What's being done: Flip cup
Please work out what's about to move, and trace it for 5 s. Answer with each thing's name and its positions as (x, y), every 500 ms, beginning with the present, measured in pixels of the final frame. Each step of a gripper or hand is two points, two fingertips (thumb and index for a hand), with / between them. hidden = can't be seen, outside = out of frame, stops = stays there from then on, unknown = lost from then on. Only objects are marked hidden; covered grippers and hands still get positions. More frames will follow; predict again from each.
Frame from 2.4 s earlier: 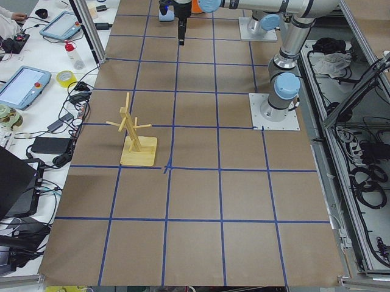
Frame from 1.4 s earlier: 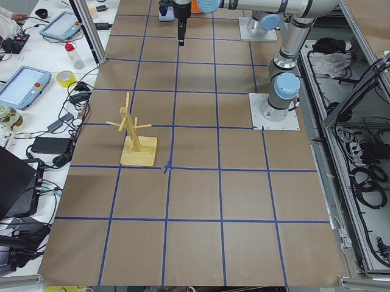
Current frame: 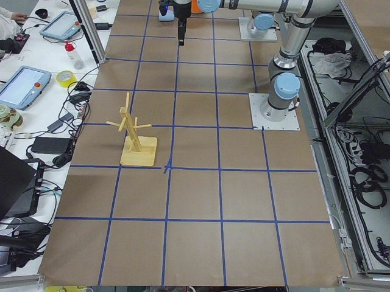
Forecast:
light blue cup: (166, 16) (166, 16) (166, 16) (166, 16) (166, 16) (165, 23) (162, 34) (159, 45) (164, 53) (170, 61) (171, 65)
robot's right gripper: outside outside (168, 9)/(168, 2) (167, 17)/(167, 11) (166, 19)/(166, 14) (164, 17)/(163, 12) (164, 29)/(159, 23) (167, 50)/(159, 44) (174, 59)/(163, 55) (176, 62)/(164, 61) (177, 64)/(165, 64)

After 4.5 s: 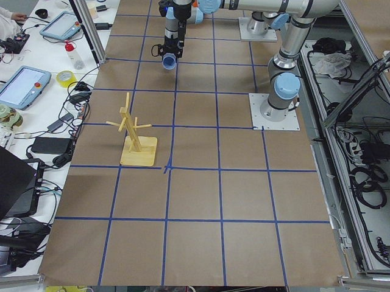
person's hand: (25, 16)/(27, 19) (25, 16)/(27, 19) (25, 16)/(27, 19) (25, 16)/(27, 19) (25, 16)/(27, 19) (25, 16)/(27, 19) (25, 16)/(27, 19) (23, 12)/(25, 14) (20, 7)/(23, 9) (19, 7)/(23, 10) (20, 11)/(24, 14)
robot's left gripper: (182, 47)/(183, 36) (182, 47)/(183, 36) (182, 48)/(183, 36) (182, 49)/(183, 37) (184, 58)/(185, 43) (178, 62)/(177, 45) (172, 69)/(171, 53) (169, 71)/(168, 56) (171, 71)/(170, 56) (173, 67)/(171, 53) (170, 59)/(170, 55)
robot's right gripper: (176, 62)/(164, 61) (177, 64)/(165, 64) (182, 59)/(168, 58) (187, 31)/(173, 30) outside outside outside outside stops

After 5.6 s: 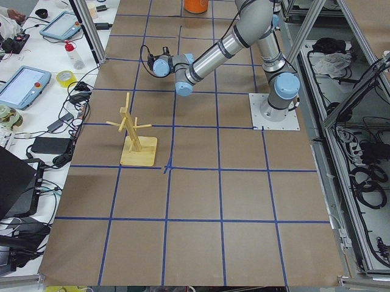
light blue cup: hidden hidden (152, 89) (150, 93) (147, 98) (145, 101) stops
robot's left gripper: (165, 51)/(164, 50) (160, 62)/(160, 61) (156, 81)/(156, 81) (148, 91)/(149, 90) (149, 96)/(149, 95) (149, 95)/(150, 93) (153, 85)/(157, 75) (167, 53)/(171, 41) (184, 37)/(188, 26) stops

